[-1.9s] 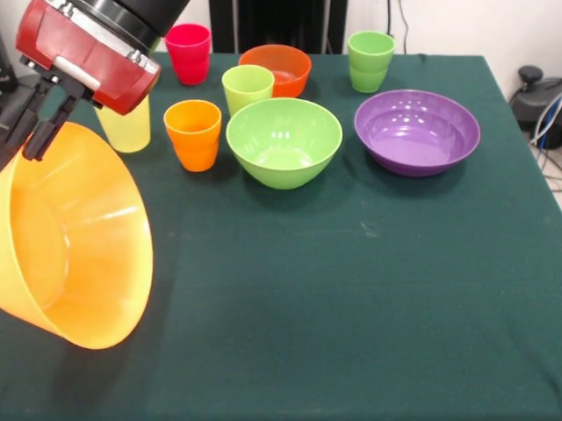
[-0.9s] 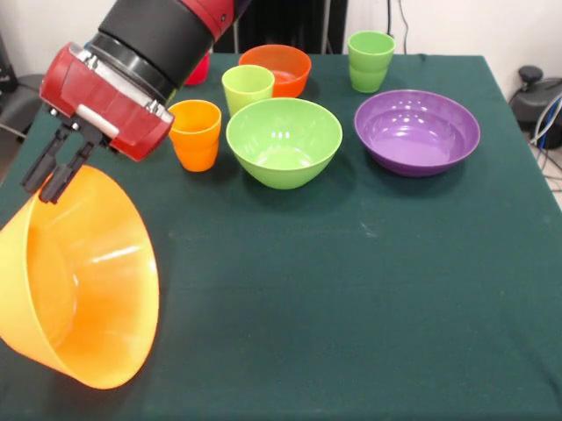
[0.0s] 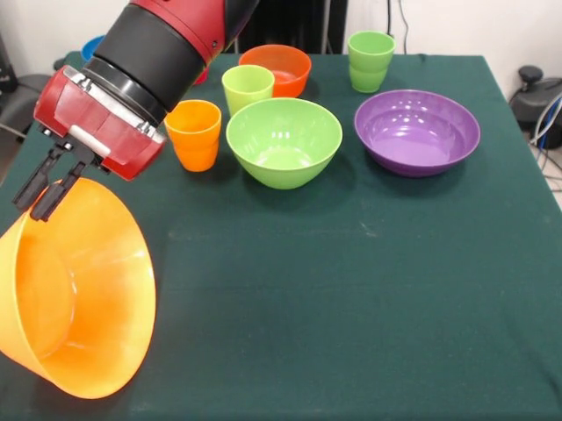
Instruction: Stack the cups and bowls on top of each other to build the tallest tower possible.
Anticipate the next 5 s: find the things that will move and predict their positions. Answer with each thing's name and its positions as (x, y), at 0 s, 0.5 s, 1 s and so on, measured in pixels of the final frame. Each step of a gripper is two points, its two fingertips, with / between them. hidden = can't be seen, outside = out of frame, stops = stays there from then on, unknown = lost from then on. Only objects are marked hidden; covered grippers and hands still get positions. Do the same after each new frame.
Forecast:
large orange bowl: (69, 289) (72, 285) (82, 278) (90, 277) (99, 280) (103, 282) (102, 283) (100, 287) stops
gripper: (36, 214)/(36, 214) (60, 206)/(60, 206) (83, 197)/(83, 197) (104, 197)/(104, 197) (134, 205)/(134, 205) (140, 203)/(140, 203) (144, 208)/(144, 208) (139, 218)/(139, 218) (118, 223)/(118, 223) (116, 220)/(116, 220) (127, 222)/(127, 222)

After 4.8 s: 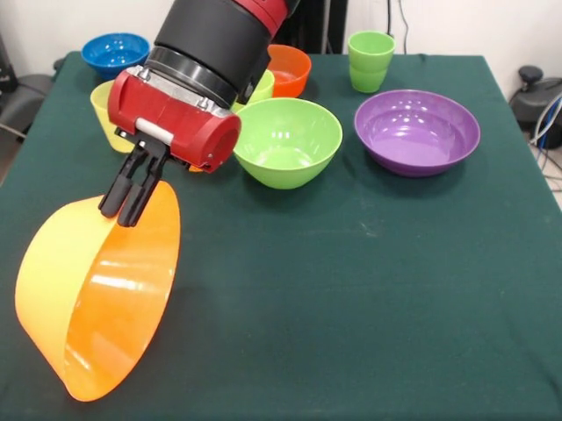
large orange bowl: (97, 288) (103, 289) (117, 290) (138, 285) (171, 302) (184, 318) stops
gripper: (119, 219)/(119, 219) (133, 224)/(133, 224) (168, 235)/(168, 235) (213, 248)/(213, 248) (258, 257)/(258, 257) (270, 233)/(270, 233) (276, 215)/(276, 215) (285, 192)/(285, 192) (247, 185)/(247, 185) (204, 180)/(204, 180) (226, 168)/(226, 168)

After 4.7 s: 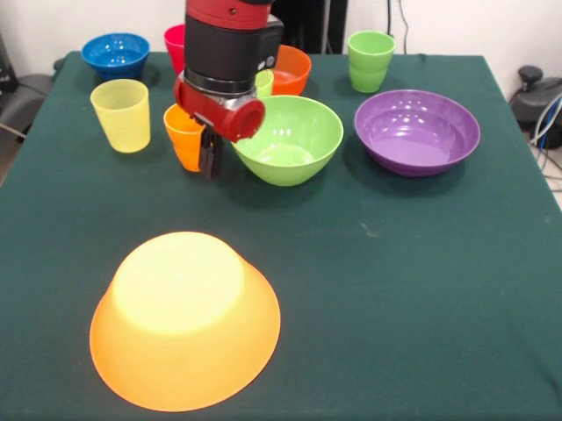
gripper: (210, 174)/(210, 174) (234, 163)/(234, 163) (232, 157)/(232, 157) (231, 153)/(231, 153) (255, 151)/(254, 150) (304, 153)/(275, 140) (351, 151)/(322, 138) (394, 150)/(366, 137) (426, 148)/(398, 135) (440, 156)/(413, 142) (442, 164)/(417, 149)

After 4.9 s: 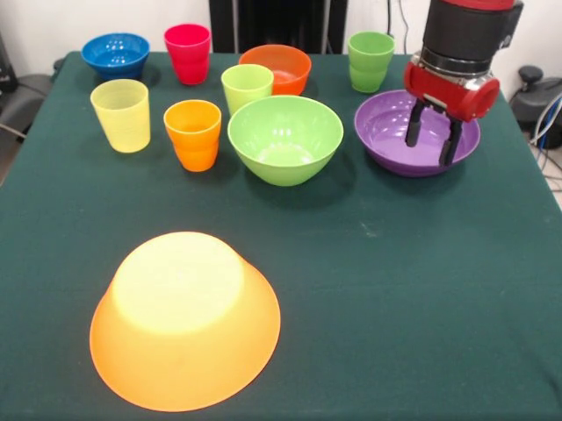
shallow purple bowl: (417, 132) (417, 132) (417, 132) (417, 132) (396, 128) (394, 132) (390, 121) (392, 100) (399, 86) (380, 97) (323, 126)
gripper: (442, 163)/(417, 148) (434, 170)/(411, 155) (428, 179)/(406, 164) (423, 185)/(402, 169) (421, 180)/(409, 172) (418, 179)/(409, 172) (421, 158)/(417, 156) (426, 111)/(426, 111) (440, 98)/(440, 98) (427, 114)/(427, 114) (365, 144)/(365, 144)

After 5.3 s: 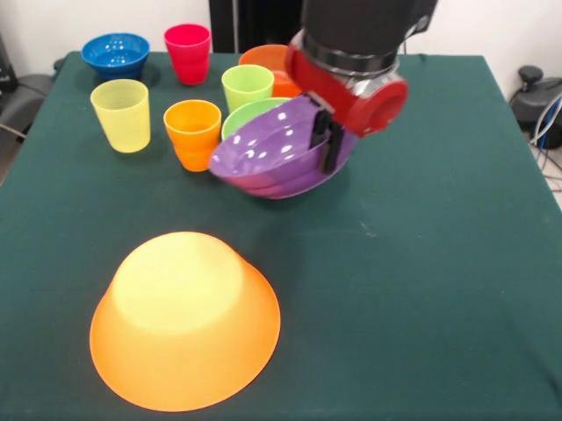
shallow purple bowl: (283, 147) (241, 171) (224, 153) (212, 134) (184, 152) (162, 184) (178, 214) (194, 217) (176, 238) (163, 243) (160, 244)
gripper: (321, 168)/(321, 168) (280, 196)/(280, 196) (262, 180)/(262, 180) (255, 157)/(255, 157) (219, 175)/(219, 175) (202, 215)/(202, 215) (222, 249)/(222, 249) (244, 257)/(244, 257) (228, 283)/(228, 283) (215, 290)/(215, 290) (212, 291)/(212, 291)

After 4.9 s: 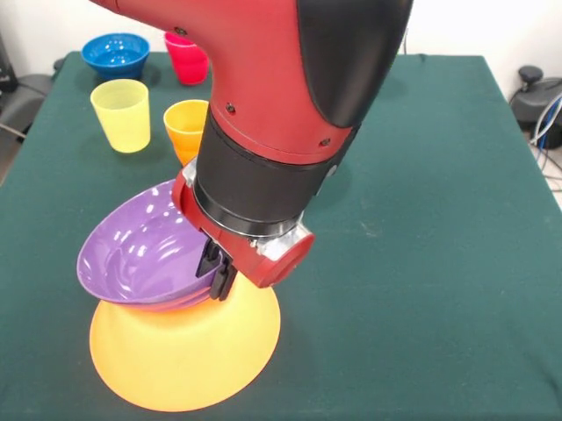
shallow purple bowl: (160, 244) (163, 245) (165, 246) (175, 254) stops
gripper: (212, 291)/(212, 291) (217, 297)/(217, 297) (221, 300)/(221, 300) (225, 308)/(210, 292) (230, 329)/(198, 297) (231, 329)/(198, 297) (240, 327)/(207, 294) (251, 309)/(216, 276) (270, 251)/(237, 218) (273, 151)/(245, 120) (241, 95)/(216, 65)

